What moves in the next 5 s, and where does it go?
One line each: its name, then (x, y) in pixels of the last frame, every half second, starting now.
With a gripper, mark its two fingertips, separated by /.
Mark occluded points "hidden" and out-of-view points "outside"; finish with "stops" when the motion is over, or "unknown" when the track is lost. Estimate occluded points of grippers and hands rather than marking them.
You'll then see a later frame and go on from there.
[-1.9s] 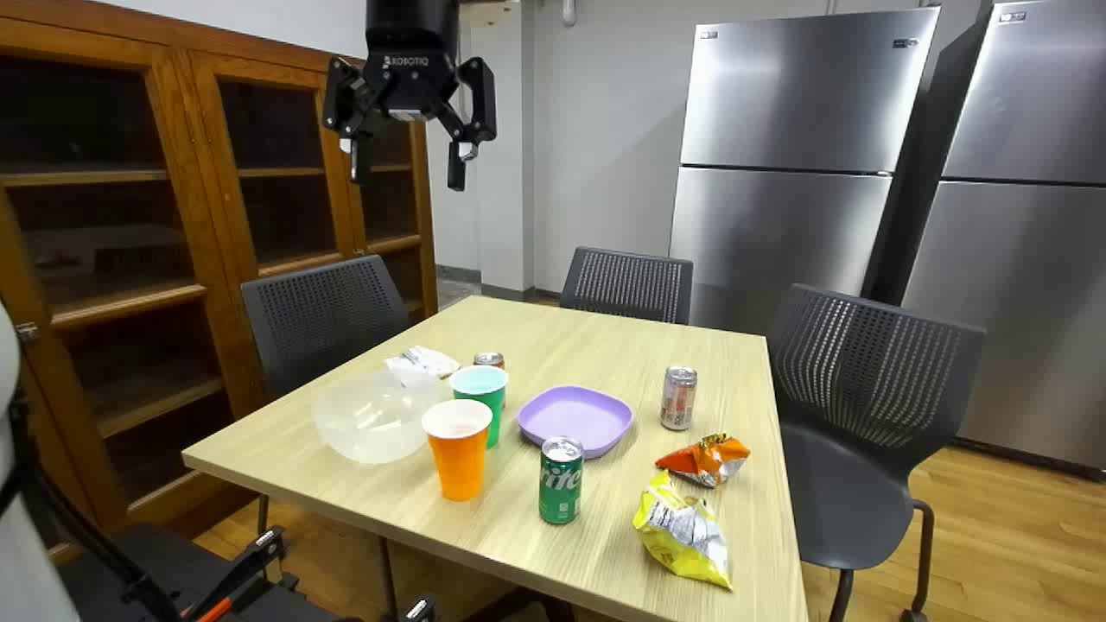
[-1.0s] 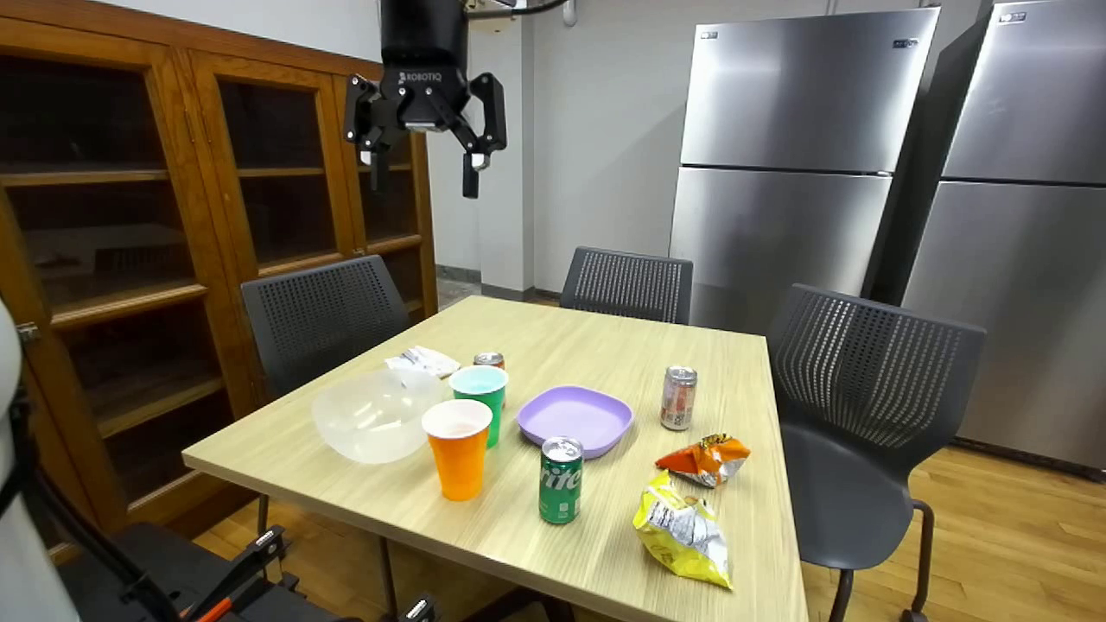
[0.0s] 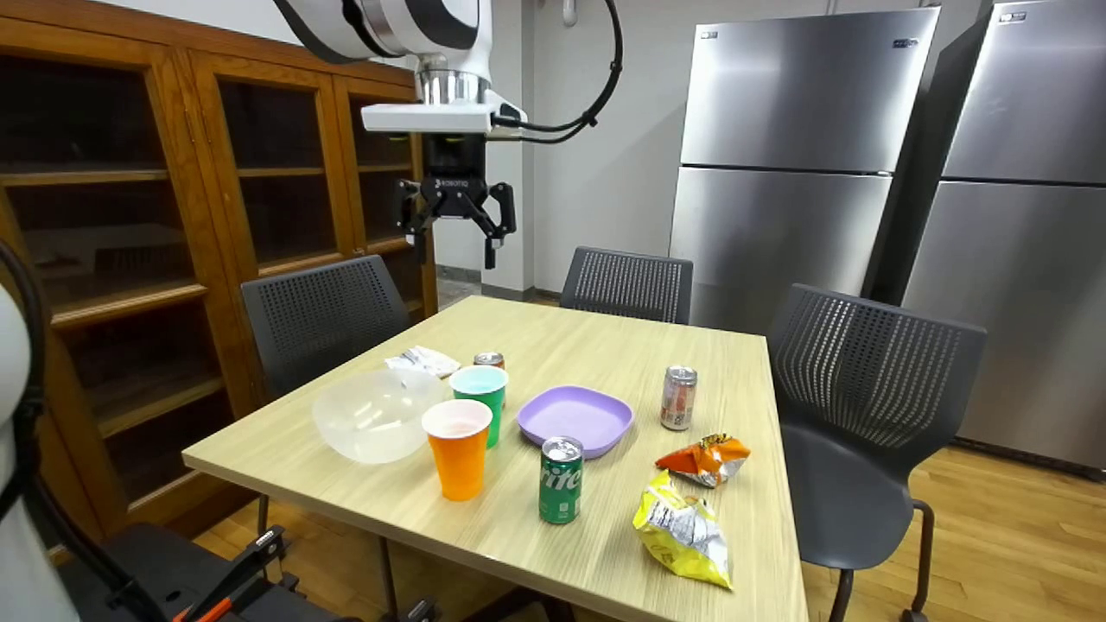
orange soda can: (489, 380) (489, 380) (489, 380) (489, 380) (489, 380) (489, 380) (489, 380) (489, 380) (489, 380) (490, 377) (499, 359)
gripper: (490, 268)/(425, 265) (495, 300)/(438, 297) (498, 320)/(447, 316) (502, 342)/(456, 336) (506, 358)/(463, 351) (510, 365)/(468, 359) (509, 370)/(468, 365) (510, 371)/(469, 365) (506, 374)/(476, 370) (506, 374)/(478, 370) (513, 350)/(486, 347)

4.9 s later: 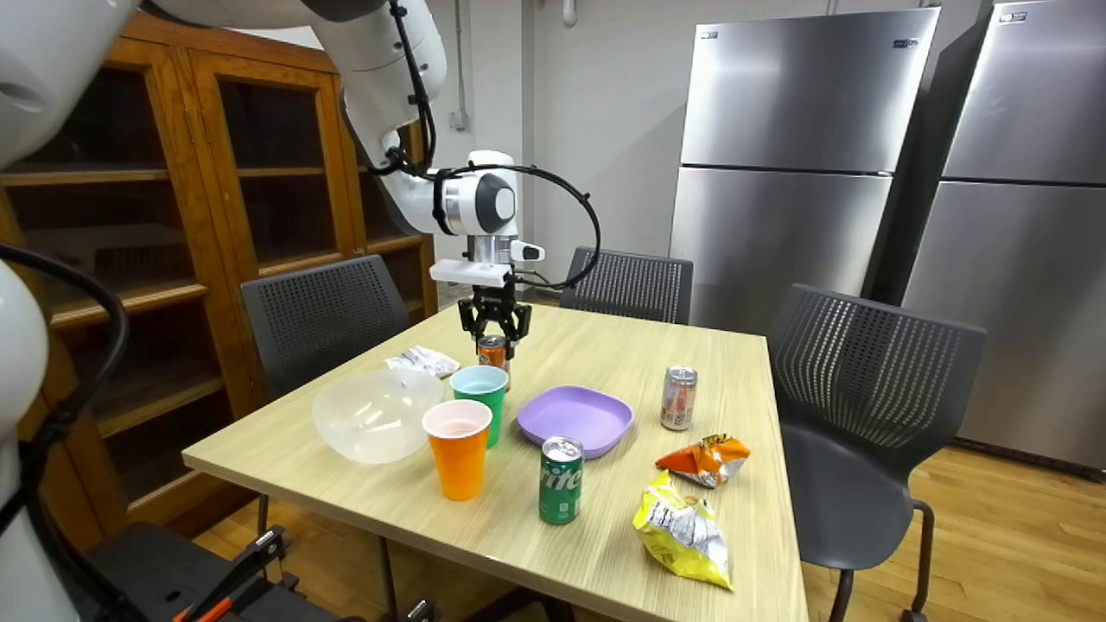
orange soda can: (493, 365) (515, 343) (545, 348) (565, 358) (568, 368) (566, 375) (564, 384) stops
gripper: (510, 359)/(482, 355) (531, 336)/(504, 332) (566, 338)/(538, 333) (586, 352)/(558, 347) (586, 363)/(559, 358) (585, 370)/(558, 365) (590, 363)/(553, 357) (599, 335)/(558, 330) (625, 316)/(583, 310) (652, 327)/(611, 316) (671, 346)/(633, 334)

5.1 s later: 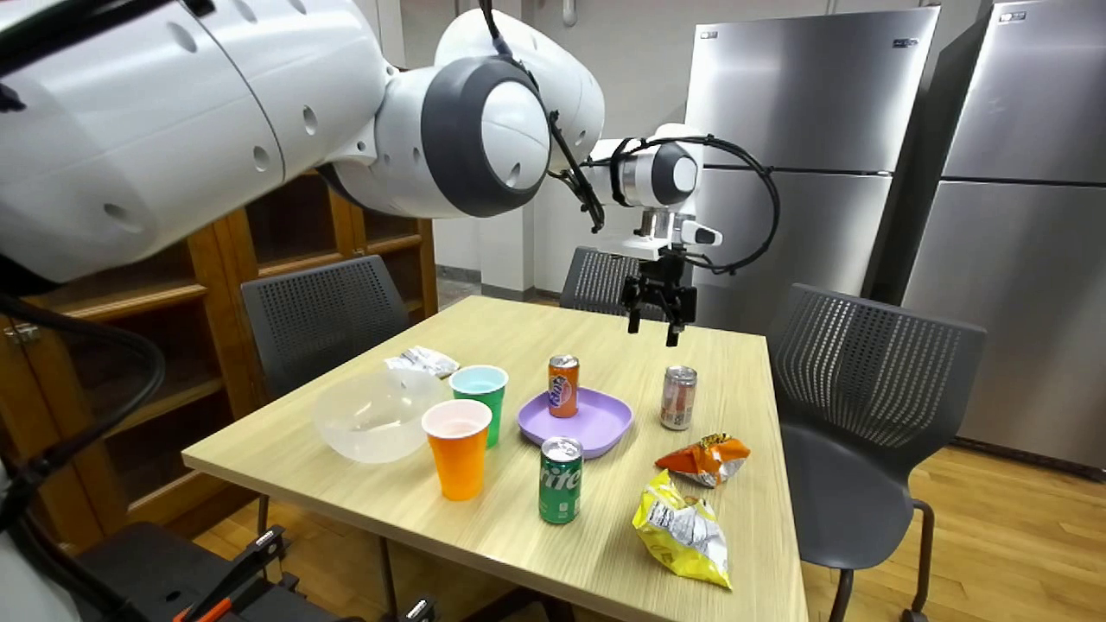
silver soda can: (677, 397) (677, 397) (677, 397) (677, 397) (677, 397) (677, 397) (677, 397) (677, 393) (674, 368) (659, 342) (642, 337)
gripper: (672, 348)/(635, 336) (686, 360)/(651, 347) (693, 375)/(662, 359) (687, 381)/(659, 362) (687, 386)/(659, 366) (692, 391)/(665, 371) (691, 393)/(670, 378) (689, 392)/(672, 378) (685, 363)/(667, 351) (670, 336)/(652, 325) (653, 321)/(635, 312)

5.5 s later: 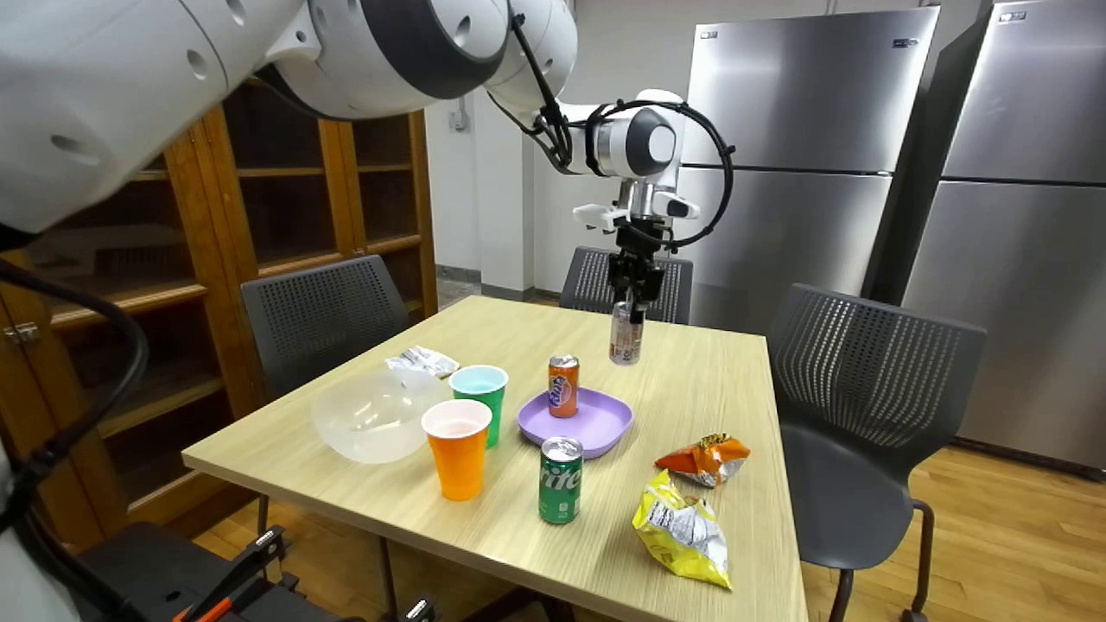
silver soda can: (626, 333) (618, 351) (611, 368) (605, 383) (607, 390) (611, 395) stops
gripper: (638, 324)/(620, 315) (621, 351)/(604, 340) (618, 371)/(601, 359) (616, 376)/(599, 364) (617, 383)/(600, 371) (621, 386)/(604, 374) (623, 386)/(603, 372) (632, 362)/(606, 346) (628, 333)/(597, 320) (601, 345)/(566, 333) (583, 366)/(548, 353)

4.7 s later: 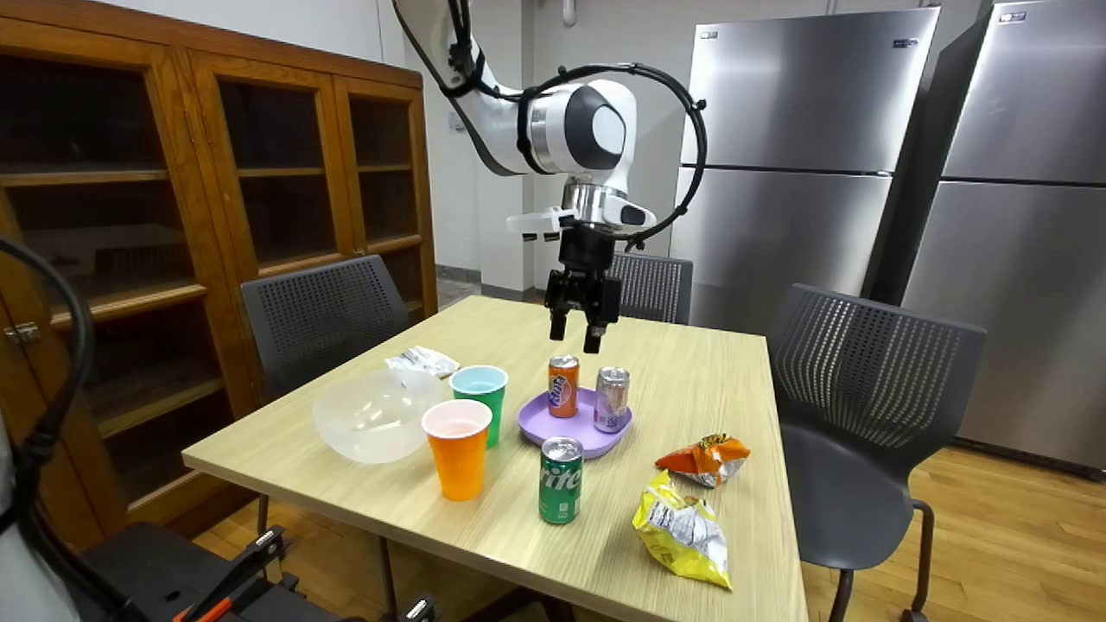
gripper: (592, 355)/(557, 342) (583, 366)/(548, 353) (603, 363)/(560, 354) (614, 387)/(562, 379) (623, 414)/(564, 405) (611, 435)/(549, 426) (603, 454)/(538, 444) (597, 459)/(532, 451) (593, 462)/(528, 454) (588, 470)/(530, 463) (581, 474)/(538, 469)

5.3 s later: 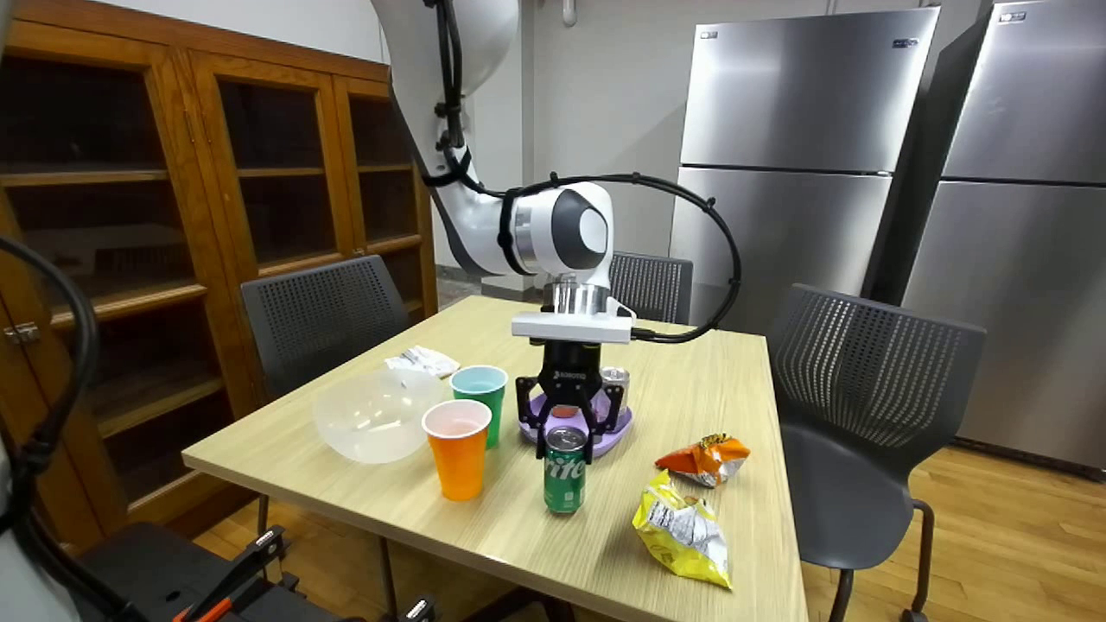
green Sprite can: (565, 470) (577, 440) (583, 415) (582, 404) (581, 406) stops
gripper: (586, 464)/(543, 460) (599, 436)/(556, 434) (606, 406)/(565, 405) (604, 394)/(566, 394) (601, 399)/(565, 399) (600, 402)/(564, 402) (601, 402)/(562, 402) (612, 386)/(559, 386) (622, 367)/(568, 367) (642, 368)/(585, 365) (666, 381)/(608, 370)

